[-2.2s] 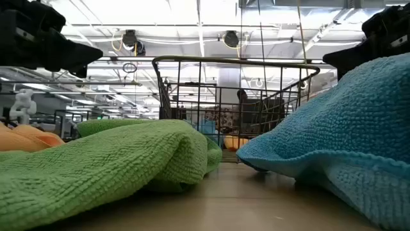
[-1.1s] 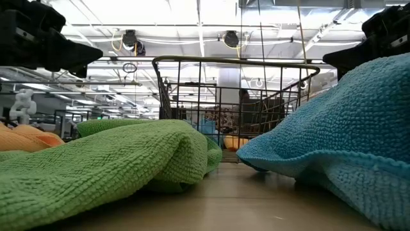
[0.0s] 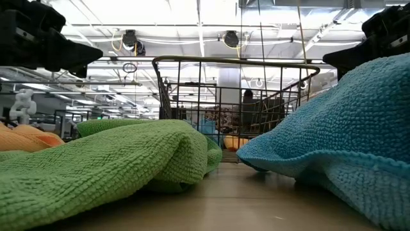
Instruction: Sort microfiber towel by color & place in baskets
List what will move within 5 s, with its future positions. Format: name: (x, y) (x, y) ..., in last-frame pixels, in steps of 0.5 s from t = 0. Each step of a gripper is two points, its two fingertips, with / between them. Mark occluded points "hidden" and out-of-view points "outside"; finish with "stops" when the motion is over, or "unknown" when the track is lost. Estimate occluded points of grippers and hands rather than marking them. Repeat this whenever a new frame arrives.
robot's left gripper: (102, 56)/(100, 55) (102, 56)/(100, 55) (102, 56)/(100, 55) (102, 56)/(100, 55) (102, 56)/(100, 55) (103, 55)/(101, 54) (103, 54)/(101, 53) (103, 54)/(102, 53) (106, 49)/(105, 48) (125, 7)/(125, 7) outside
robot's right gripper: (324, 58)/(324, 58) (324, 58)/(324, 58) (324, 58)/(324, 58) (326, 40)/(326, 40) outside outside outside outside outside outside outside

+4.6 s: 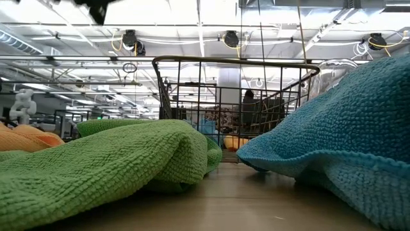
clear plastic bin: (341, 114) (342, 113) (342, 112) (344, 111) (345, 108) (349, 105) (352, 101) (354, 99) (354, 100) (350, 105) (347, 110)
robot's left gripper: outside outside outside (234, 2)/outside (263, 27)/(265, 24) (280, 30)/(282, 28) (301, 15)/(303, 12) (338, 2)/outside (338, 44)/(338, 44) (326, 58)/(326, 58) (315, 69)/(315, 69)

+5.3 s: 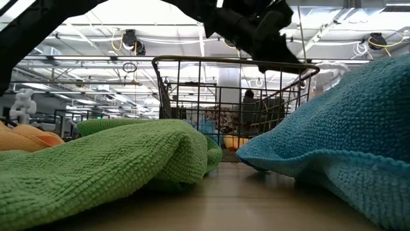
clear plastic bin: (345, 113) (346, 111) (344, 115) (342, 120) (340, 126) stops
wire basket: (232, 109) (189, 105) (180, 105) stops
robot's left gripper: (295, 82)/(296, 82) (284, 95)/(284, 95) (287, 92)/(287, 92) (276, 66)/(276, 66) (216, 63)/(216, 63) (186, 84)/(186, 84) (162, 95)/(162, 95) (126, 126)/(127, 126) (125, 133)/(129, 133) (124, 145)/(127, 149) (129, 137)/(129, 138)
robot's right gripper: outside outside outside outside (306, 48)/(306, 48) (289, 81)/(289, 81) (283, 76)/(283, 76) (283, 75)/(283, 75) (286, 84)/(286, 84) (288, 88)/(288, 88) (291, 84)/(291, 84)

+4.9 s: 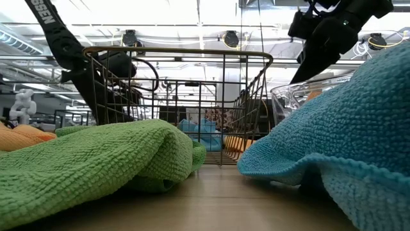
green microfiber towel: hidden (143, 112) (167, 47) (194, 19) (207, 16) (216, 22) (225, 30) (225, 28) (224, 27) (224, 23) (223, 17)
robot's left gripper: (128, 142)/(128, 142) (141, 94)/(142, 94) (156, 25)/(156, 25) outside outside (206, 6)/(206, 6) (214, 13)/(214, 13) (214, 11)/(214, 10) (216, 7)/(216, 7) outside outside
robot's right gripper: (290, 85)/(290, 85) (288, 78)/(288, 78) (264, 41)/(264, 41) (267, 8)/(267, 10) outside outside/(247, 4) outside outside/(272, 3) outside/(256, 1) outside/(234, 17) outside/(224, 15)

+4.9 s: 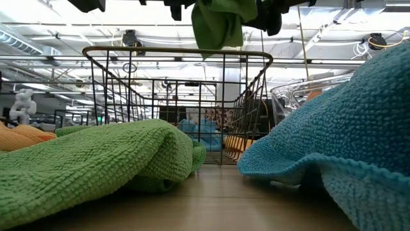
green microfiber towel: (222, 18) (233, 15) (274, 18) (317, 15) (341, 19) (350, 25) (350, 31) (349, 39) (344, 53) (340, 82) (338, 98)
robot's left gripper: outside outside outside outside outside (358, 35)/(393, 14) (360, 33)/(381, 21) outside (285, 12)/(291, 8) stops
robot's right gripper: outside/(226, 18) (225, 3)/(225, 4) (278, 11)/(277, 11) (316, 9)/(315, 10) (339, 13)/(339, 14) (345, 19)/(344, 20) (345, 19)/(344, 20) (351, 48)/(350, 48) (346, 69)/(345, 69) (350, 96)/(349, 96) (347, 111)/(346, 109)

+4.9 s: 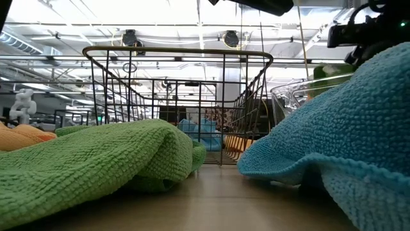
clear plastic bin: (340, 127) (340, 127) (340, 127) (340, 127) (340, 127) (340, 127) (336, 127) (330, 128) (316, 128) (309, 129) (309, 129)
green microfiber towel: (338, 96) (337, 105) hidden hidden hidden hidden hidden hidden hidden hidden hidden
robot's left gripper: (284, 12)/(289, 8) (285, 10)/(291, 7) (285, 11)/(291, 7) (286, 15)/(291, 12) (299, 1)/outside outside outside outside outside outside (295, 3)/outside
robot's right gripper: (347, 108)/(346, 107) (353, 114)/(349, 110) (357, 103)/(349, 101) (340, 59)/(332, 62) (362, 19)/(352, 26) outside/(407, 57) outside/(402, 71) (390, 80)/(372, 84) (329, 81)/(321, 84) (292, 68)/(290, 70) outside/(306, 6)

